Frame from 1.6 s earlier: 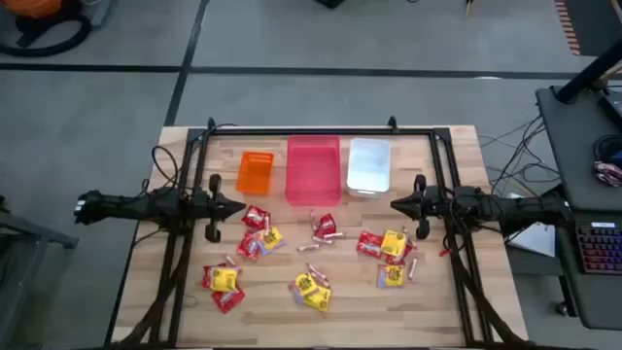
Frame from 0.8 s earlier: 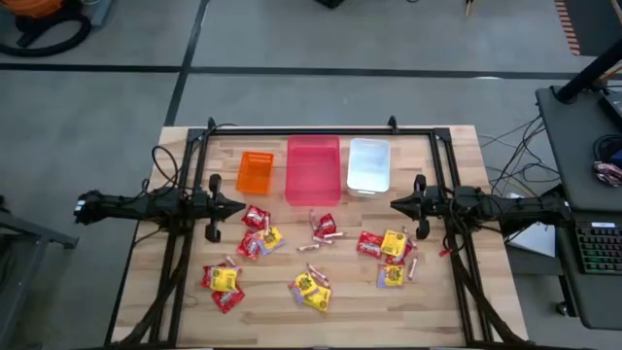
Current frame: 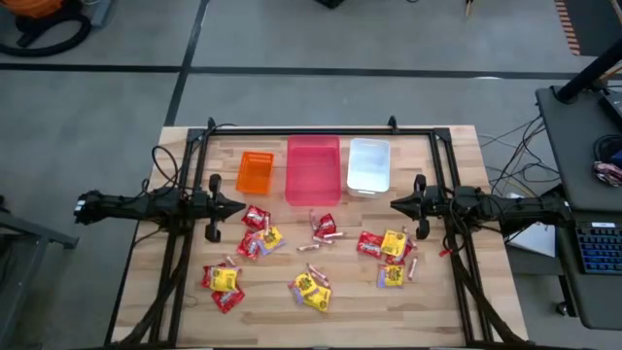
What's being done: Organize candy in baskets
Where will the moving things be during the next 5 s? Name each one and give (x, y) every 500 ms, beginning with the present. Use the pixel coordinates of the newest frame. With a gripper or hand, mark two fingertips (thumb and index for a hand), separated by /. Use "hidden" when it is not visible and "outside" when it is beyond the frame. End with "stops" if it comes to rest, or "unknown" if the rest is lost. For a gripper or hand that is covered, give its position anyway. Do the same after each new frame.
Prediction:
robot's left gripper: (246, 207)/(246, 207) (246, 207)/(246, 207) (246, 207)/(246, 207) (238, 201)/(238, 201) (251, 204)/(251, 204) (267, 204)/(267, 204) (274, 203)/(274, 203) stops
robot's right gripper: (388, 208)/(388, 206) (388, 208)/(388, 206) (388, 208)/(388, 206) (392, 194)/(392, 193) (400, 186)/(400, 184) (388, 184)/(388, 183) (374, 200)/(374, 198) (362, 225)/(362, 223) (349, 229)/(349, 222) (338, 236)/(338, 226) (339, 239)/(338, 232)

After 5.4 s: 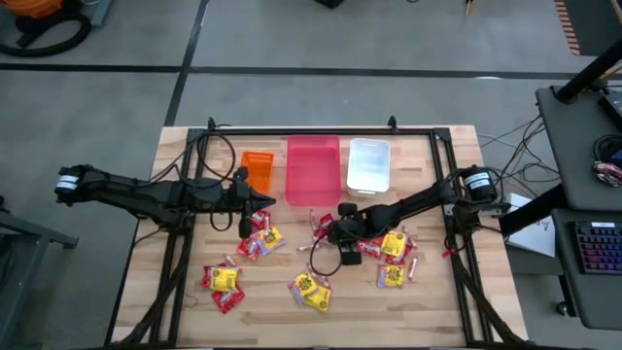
robot's right gripper: (338, 237)/(338, 235) (342, 234)/(342, 233) (343, 229)/(343, 229) (343, 232)/(343, 228) (344, 239)/(343, 230) (342, 232)/(342, 232) (341, 230)/(341, 230) (341, 220)/(341, 220) (358, 165)/(358, 165) (367, 154)/(367, 154) (364, 158)/(365, 152)

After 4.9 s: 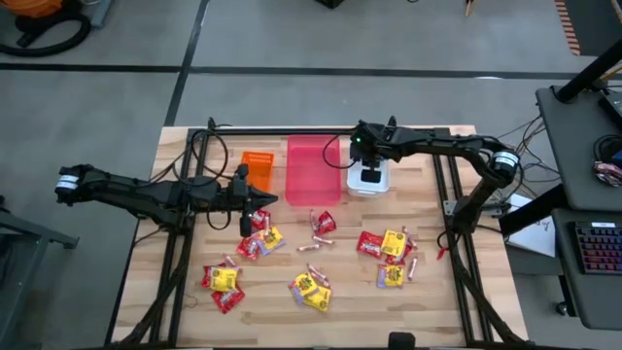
robot's left gripper: (278, 198)/(278, 198) (278, 200)/(278, 200) (282, 208)/(282, 208) (265, 242)/(265, 247) (259, 237)/(261, 247) (265, 237)/(268, 247) (267, 240)/(269, 246) (264, 246)/(264, 246) (259, 249)/(259, 249) (276, 246)/(276, 249) (274, 247)/(274, 258)
robot's right gripper: (364, 158)/(365, 153) (357, 161)/(358, 155) (346, 199)/(347, 194) (348, 226)/(348, 220) (347, 220)/(347, 213) (346, 215)/(347, 208) (350, 218)/(351, 212) (347, 219)/(348, 213) (339, 218)/(340, 211) stops

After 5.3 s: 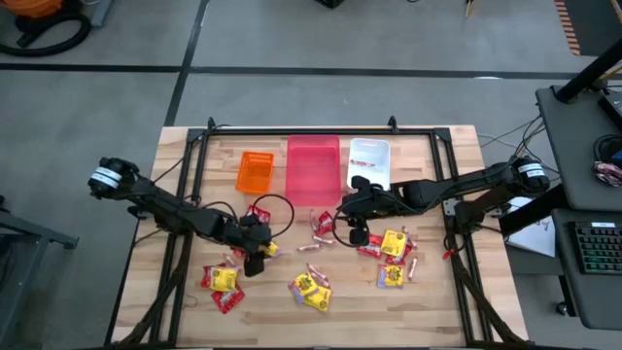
yellow candy packet: (266, 248) (266, 247) (265, 245) (266, 244) (268, 235) (272, 220) (283, 194) (294, 173) (302, 164) (306, 161) hidden
robot's left gripper: (269, 246)/(270, 257) (265, 241)/(267, 251) (267, 247)/(267, 248) (268, 246)/(268, 246) (272, 249)/(272, 249) (278, 218)/(278, 218) (285, 197)/(285, 197) (301, 168)/(301, 168) (300, 173)/(300, 173) (306, 165)/(306, 165) (307, 155)/(306, 157)
robot's right gripper: (337, 217)/(337, 211) (335, 217)/(336, 210) (335, 217)/(335, 210) (335, 217)/(335, 210) (335, 217)/(335, 210) (335, 217)/(336, 210) (350, 227)/(351, 220) stops

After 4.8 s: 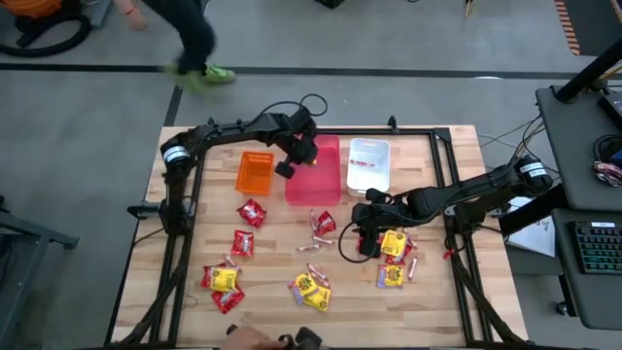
yellow candy packet: (308, 158) hidden (314, 168) stops
human hand: (267, 348)/(287, 342) (258, 348)/(276, 339) (250, 348)/(265, 346) (256, 348)/(271, 341) (261, 348)/(277, 339) (264, 348)/(281, 338) (264, 348)/(281, 338) (263, 348)/(279, 340) outside outside outside
robot's left gripper: (307, 160)/(306, 160) (306, 153)/(304, 158) (300, 166)/(298, 170) (295, 158)/(293, 163) (299, 157)/(297, 163) (303, 158)/(299, 166) (303, 159)/(299, 167) (302, 160)/(298, 168) (294, 164)/(290, 172) (297, 158)/(300, 166) (293, 146)/(301, 150)
robot's right gripper: (354, 231)/(355, 224) (352, 231)/(353, 224) (352, 229)/(353, 223) (355, 228)/(356, 222) (364, 220)/(365, 213) stops

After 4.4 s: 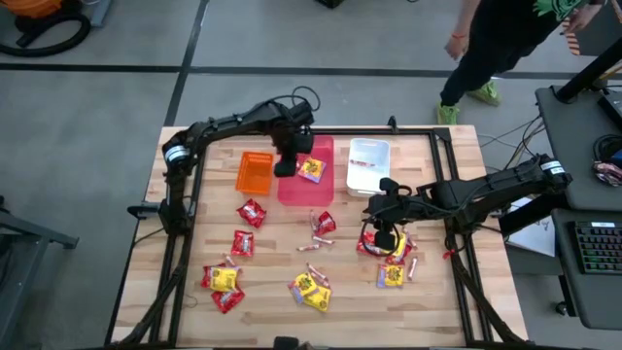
small candy roll: (295, 163) hidden hidden hidden hidden hidden hidden (277, 238) (273, 241) stops
robot's left gripper: (293, 162)/(292, 170) (294, 147)/(301, 152) (293, 156)/(301, 161) (293, 160)/(300, 165) (299, 161)/(300, 162) (304, 149)/(304, 149) (286, 205)/(286, 206) (269, 236)/(269, 241) (279, 227)/(279, 238) (274, 225)/(273, 234) (264, 205)/(264, 214)
robot's right gripper: (363, 220)/(364, 213) (365, 220)/(365, 213) (366, 221)/(367, 214) (367, 221)/(367, 214) (367, 221)/(367, 214) (367, 221)/(367, 214) (366, 221)/(367, 214) (361, 222)/(362, 215) (356, 221)/(357, 215) (372, 239)/(374, 236) (389, 243)/(393, 238)

